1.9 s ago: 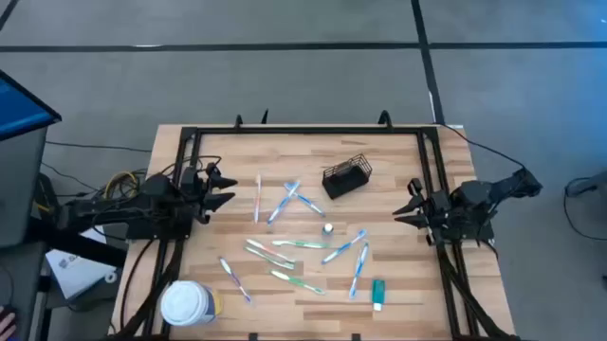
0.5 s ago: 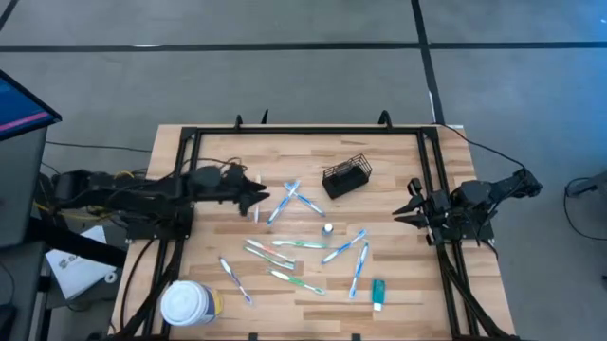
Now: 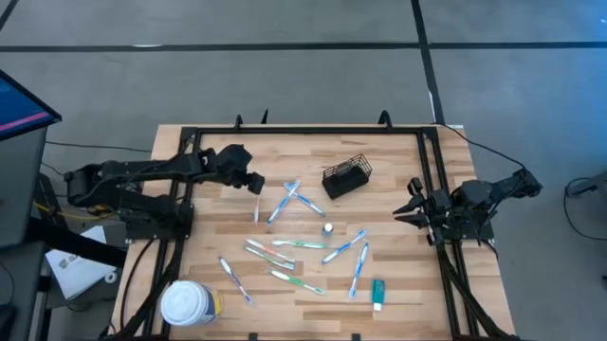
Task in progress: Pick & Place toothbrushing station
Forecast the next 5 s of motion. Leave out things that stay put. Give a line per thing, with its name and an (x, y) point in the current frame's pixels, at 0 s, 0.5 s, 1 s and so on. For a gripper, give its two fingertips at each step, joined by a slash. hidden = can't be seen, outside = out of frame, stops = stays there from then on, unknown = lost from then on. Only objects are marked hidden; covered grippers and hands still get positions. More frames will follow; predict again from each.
pink and white toothbrush: (257, 198) (257, 198) (257, 198) (257, 198) (258, 197) (260, 195) (273, 183) (296, 181) (309, 186) (319, 191) (319, 191)
robot's left gripper: (255, 181)/(263, 184) (253, 190)/(262, 192) (252, 192)/(261, 195) (249, 201)/(258, 204) (251, 204)/(260, 207) (257, 201)/(258, 201) (267, 190)/(267, 190) (293, 191)/(293, 191) (310, 199)/(310, 199) stops
robot's right gripper: (395, 218)/(393, 214) (395, 218)/(393, 214) (395, 218)/(393, 214) (395, 218)/(393, 214) (395, 218)/(393, 214) (395, 218)/(393, 214) (393, 216)/(392, 212) (377, 195)/(377, 191) (354, 188)/(354, 184) (331, 190)/(330, 183) (328, 196)/(326, 182)

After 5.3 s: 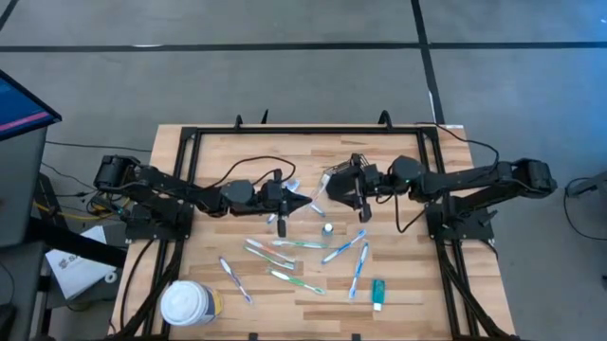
pink and white toothbrush: (319, 191) (319, 191) (319, 191) (319, 191) (319, 192) (320, 192) (330, 183) (343, 169) (357, 154) (363, 148) (364, 150)
robot's right gripper: (329, 195)/(327, 181) (329, 192)/(327, 180) (314, 190)/(313, 178) (311, 189)/(310, 179) (312, 189)/(311, 187) (313, 191)/(312, 191) (327, 174)/(327, 174) (342, 156)/(342, 156) (356, 140)/(356, 140) stops

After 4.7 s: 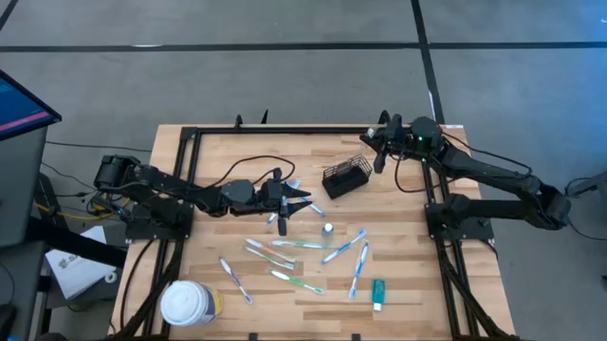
pink and white toothbrush: (364, 148) (364, 152) (367, 156) (367, 158) (362, 159) (360, 160) (362, 159) stops
robot's right gripper: (360, 137)/(360, 137) (360, 141)/(360, 141) (361, 146)/(361, 146) (363, 148)/(363, 148) (355, 150)/(355, 150) (354, 152)/(354, 150) (353, 152)/(356, 147) (348, 146)/(354, 136) (344, 139)/(350, 129) (351, 136)/(357, 125) (351, 170)/(353, 156)

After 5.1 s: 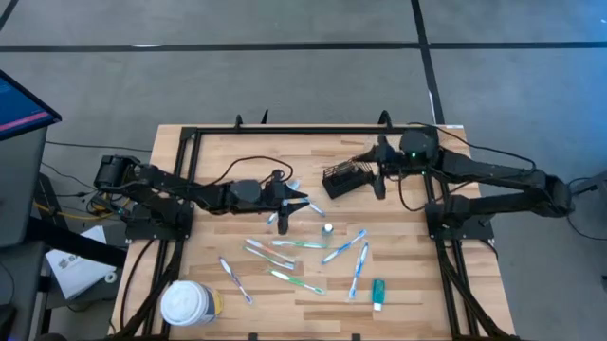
blue and white toothbrush: (284, 202) (284, 202) (284, 202) (284, 202) (284, 202) (284, 201) (286, 196) (289, 191) (292, 186) (298, 183) (305, 182)
robot's left gripper: (307, 195)/(309, 201) (288, 196)/(291, 201) (280, 201)/(284, 207) (275, 203)/(280, 211) (274, 204)/(280, 212) (274, 206)/(280, 214) (276, 208)/(277, 208) (279, 201)/(280, 202) (290, 192)/(291, 193) (299, 189)/(299, 189) (303, 188)/(303, 189)
robot's right gripper: (350, 177)/(351, 163) (349, 191)/(349, 177) (349, 192)/(349, 179) (349, 192)/(349, 180) (349, 191)/(349, 180) (349, 193)/(349, 182) (350, 193)/(350, 183) (350, 192)/(350, 184) (349, 192)/(349, 184) (345, 186)/(345, 177) (343, 186)/(343, 177)

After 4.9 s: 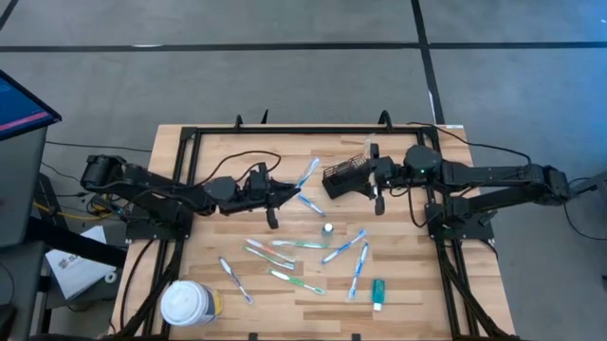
blue and white toothbrush: (303, 181) (314, 187) (332, 189) (332, 189) (332, 189) (332, 189) (332, 189) (334, 186) (337, 183) (349, 170) (360, 158)
robot's left gripper: (301, 188)/(301, 189) (315, 192)/(315, 193) (331, 196)/(331, 197) (331, 195)/(331, 196) (331, 193)/(331, 194) (331, 193)/(331, 194) (330, 192)/(331, 194) (330, 190)/(331, 196) (324, 189)/(325, 197) (323, 192)/(325, 199) (323, 193)/(325, 201)
robot's right gripper: (343, 185)/(343, 176) (343, 189)/(342, 179) (343, 189)/(342, 179) (344, 188)/(343, 177) (334, 185)/(333, 175) (335, 185)/(335, 177) (335, 184)/(335, 181) (335, 185)/(335, 185) (342, 175)/(342, 175) (353, 162)/(353, 162) (360, 149)/(360, 149)

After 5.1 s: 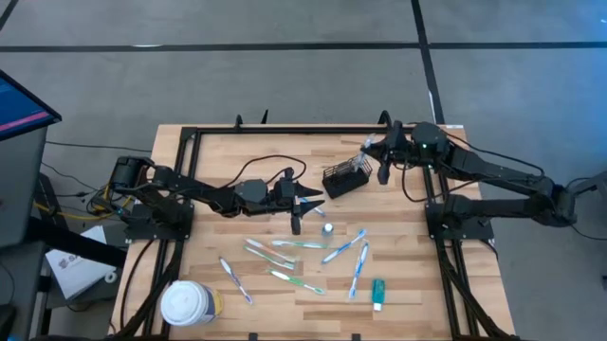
blue and white toothbrush: (361, 156) (364, 156) (368, 158) (365, 163) (363, 167) stops
robot's left gripper: (323, 194)/(325, 201) (323, 194)/(324, 201) (323, 194)/(324, 201) (323, 194)/(324, 201) (323, 194)/(324, 201) (323, 194)/(324, 201) (323, 194)/(324, 201) (323, 194)/(324, 201) (323, 195)/(324, 202) (319, 196)/(321, 203) (306, 218)/(307, 225)
robot's right gripper: (361, 148)/(361, 148) (364, 147)/(364, 147) (369, 150)/(370, 150) (368, 154)/(368, 154) (365, 158)/(365, 158) (362, 160)/(363, 158) (362, 161)/(363, 158) (360, 162)/(364, 153) (360, 152)/(366, 141) (358, 153)/(363, 142) (353, 177)/(354, 165)

